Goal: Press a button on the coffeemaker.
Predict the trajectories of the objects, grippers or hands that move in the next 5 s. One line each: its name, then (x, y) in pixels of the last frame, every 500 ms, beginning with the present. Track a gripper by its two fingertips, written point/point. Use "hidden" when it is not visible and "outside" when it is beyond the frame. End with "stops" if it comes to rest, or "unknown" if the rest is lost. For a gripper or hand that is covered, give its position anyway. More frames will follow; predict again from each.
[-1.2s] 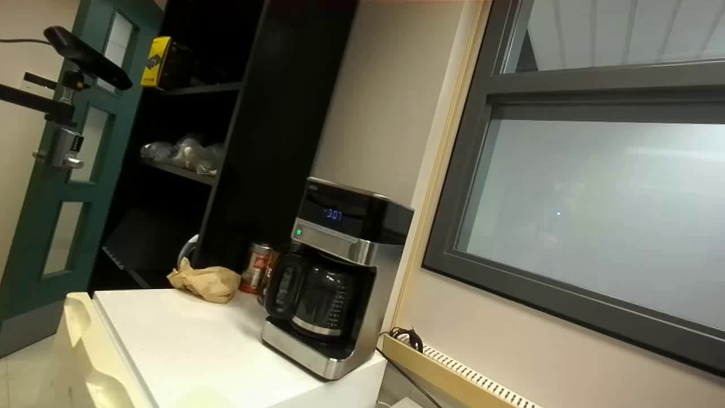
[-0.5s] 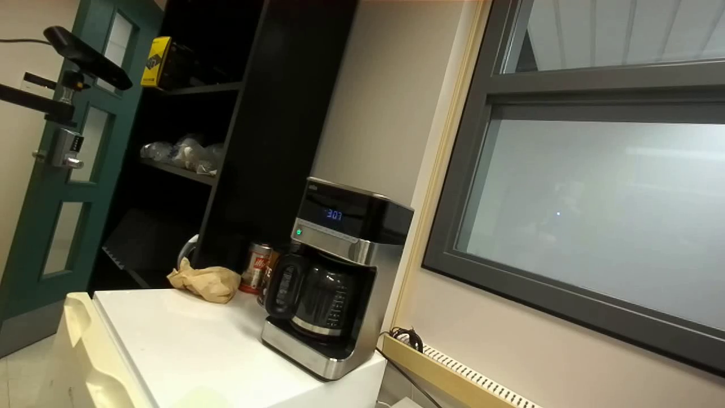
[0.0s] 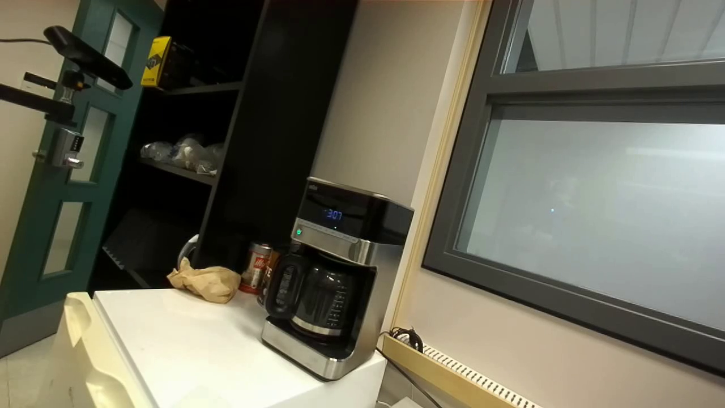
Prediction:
robot gripper: outside outside (271, 129)/(291, 129) (301, 179)/(311, 179) (314, 204)/(322, 204) (321, 222)/(327, 222) (319, 229)/(325, 229) (319, 232)/(325, 232) (322, 235)/(326, 235) stops

